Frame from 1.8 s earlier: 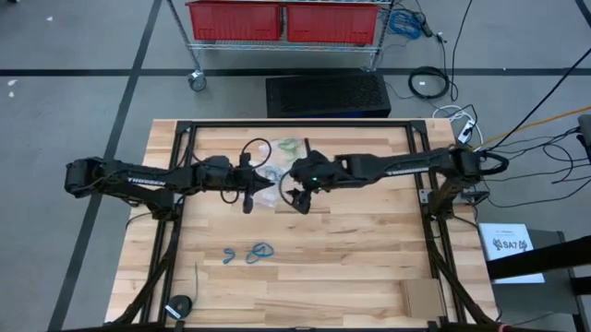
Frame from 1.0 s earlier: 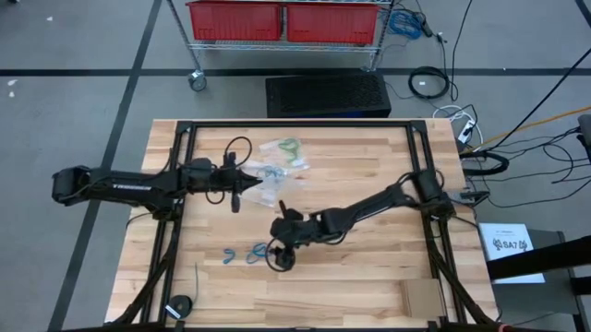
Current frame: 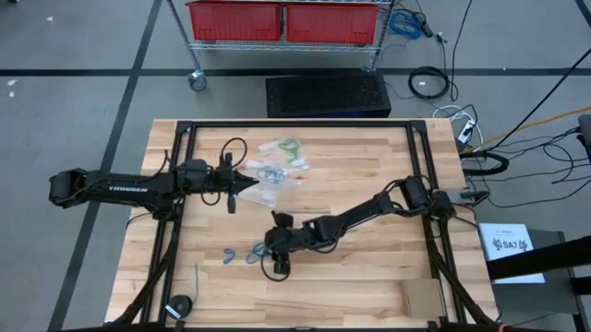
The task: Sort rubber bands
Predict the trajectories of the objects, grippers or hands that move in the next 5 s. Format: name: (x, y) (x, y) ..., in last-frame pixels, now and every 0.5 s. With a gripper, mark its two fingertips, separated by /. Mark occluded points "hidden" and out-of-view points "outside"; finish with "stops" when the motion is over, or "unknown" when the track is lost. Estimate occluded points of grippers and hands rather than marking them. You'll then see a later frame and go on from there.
blue rubber band: (254, 255) (254, 255) (257, 252) hidden hidden (278, 240) stops
blue rubber band: (263, 250) hidden hidden hidden hidden (283, 242) stops
robot's right gripper: (264, 251)/(265, 241) (260, 255)/(260, 245) (259, 254)/(259, 251) (265, 238)/(265, 237) (284, 237)/(284, 231) (290, 239)/(290, 231) (290, 236)/(290, 235) (284, 235)/(284, 230) (279, 239)/(279, 230) (280, 238)/(280, 236) (283, 235)/(283, 235)

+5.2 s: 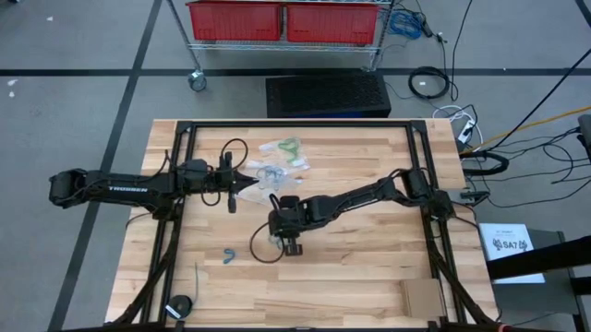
robot's right gripper: (281, 230)/(281, 230) (278, 234)/(278, 228) (277, 229)/(277, 229) (270, 195)/(270, 195) (279, 172)/(279, 172) (277, 180)/(277, 180) (278, 181)/(278, 179) (274, 176)/(277, 169) (298, 189)/(298, 188) (284, 179)/(284, 179) (293, 186)/(293, 186)

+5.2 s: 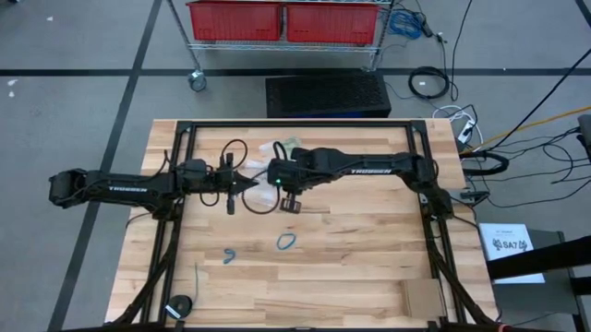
robot's right gripper: (287, 185)/(287, 185) (287, 182)/(287, 182) (293, 184)/(293, 184) (281, 181)/(281, 181) (298, 230)/(298, 230) (289, 249)/(288, 236) (287, 246)/(287, 235) (283, 235)/(283, 234) (272, 183)/(272, 183) (277, 185)/(277, 185) (271, 181)/(273, 175)

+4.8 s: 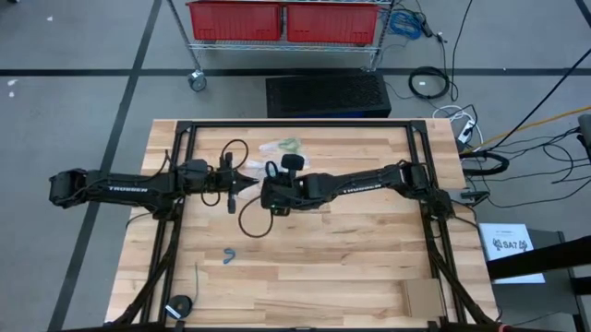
clear plastic bag: (271, 191) (269, 188) (266, 192) (261, 194) (261, 195) (261, 196) (261, 195) (261, 195) (261, 195) (261, 195) (259, 207)
blue rubber band: hidden hidden (272, 189) (268, 193) (268, 195) (268, 196) (268, 195) hidden hidden hidden (269, 215)
blue rubber band: hidden hidden (270, 190) (269, 194) (269, 196) (269, 196) (269, 196) hidden hidden hidden (270, 217)
blue rubber band: (229, 255) (229, 255) (229, 255) (229, 255) (229, 255) (229, 254) hidden hidden hidden hidden (266, 214)
robot's left gripper: (258, 181)/(258, 181) (258, 179)/(258, 179) (252, 185)/(252, 186) (244, 189)/(244, 189) (245, 190)/(245, 190) (245, 190)/(245, 190) (245, 190)/(245, 190) (245, 190)/(245, 190) (245, 190)/(245, 190) (245, 190)/(245, 190) (244, 199)/(244, 199)
robot's right gripper: (276, 179)/(277, 177) (271, 189)/(274, 178) (262, 239)/(262, 229) (236, 261)/(237, 247) (226, 260)/(228, 246) (230, 251)/(230, 249) (237, 237)/(237, 236) (263, 192)/(263, 192) (266, 193)/(266, 192) (276, 203)/(280, 191) (313, 229)/(315, 225)

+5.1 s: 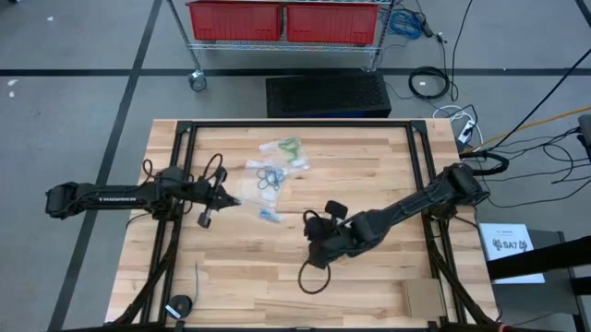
clear plastic bag: (259, 209) (258, 217) (257, 224) (260, 226) (259, 226) (258, 225) (262, 222) (262, 224) (263, 224) (265, 224) (268, 223)
blue rubber band: (269, 215) (264, 223) (260, 230) (260, 234) (258, 234) (256, 232) (260, 229) (260, 231) hidden hidden (258, 231)
blue rubber band: (270, 217) (265, 225) (261, 233) (260, 237) (259, 236) (256, 234) (260, 232) (260, 233) hidden hidden (258, 232)
blue rubber band: (266, 214) (263, 220) (260, 227) (260, 231) (259, 230) (257, 228) (261, 227) (260, 230) hidden hidden (259, 230)
robot's left gripper: (242, 203)/(242, 203) (238, 220)/(238, 220) (248, 202)/(247, 209) (249, 188)/(250, 196) (250, 201)/(249, 210) (251, 208)/(249, 217) (261, 213)/(260, 223) (268, 211)/(269, 220) (268, 203)/(270, 210) (266, 218)/(266, 218) (260, 226)/(260, 226)
robot's right gripper: (310, 232)/(312, 229) (291, 223)/(293, 217) (294, 221)/(296, 208) (293, 221)/(291, 210) (284, 226)/(280, 217) (278, 219)/(278, 219) (276, 212)/(276, 212) (275, 207)/(275, 207) (273, 212)/(273, 212) (277, 209)/(278, 205) (301, 230)/(301, 220)

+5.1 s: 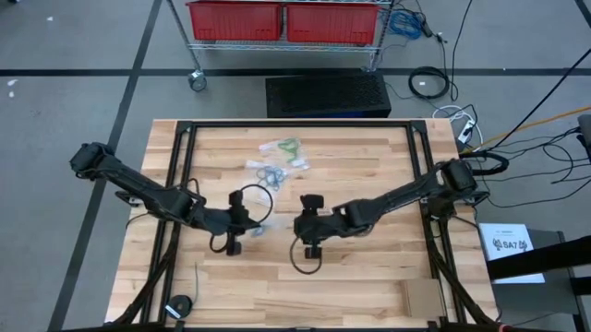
blue rubber band: (258, 231) (262, 230) (263, 227) (264, 226) (267, 226) (269, 226) (270, 228) (271, 230) (271, 231) (269, 229) (267, 227)
blue rubber band: (258, 232) (261, 231) (262, 229) (263, 228) (266, 227) (268, 227) (269, 230) (271, 232) (271, 232) (268, 230) (266, 228)
blue rubber band: (259, 230) (263, 228) (264, 226) (265, 224) (267, 225) (270, 225) (271, 227) (272, 229) (272, 229) (270, 227) (268, 226)
robot's left gripper: (260, 224)/(260, 225) (263, 223)/(263, 224) (263, 220)/(263, 220) (263, 220)/(263, 220) (265, 220)/(265, 220) (266, 225)/(265, 231) (272, 217)/(272, 227) (273, 219)/(273, 220) stops
robot's right gripper: (295, 233)/(296, 223) (281, 223)/(285, 210) (279, 230)/(283, 215) (281, 230)/(285, 214) (286, 214)/(287, 211) (286, 224)/(286, 224) (285, 222)/(285, 222) (285, 222)/(285, 222) (283, 224)/(285, 216) (278, 218)/(279, 215) (280, 220)/(280, 220)

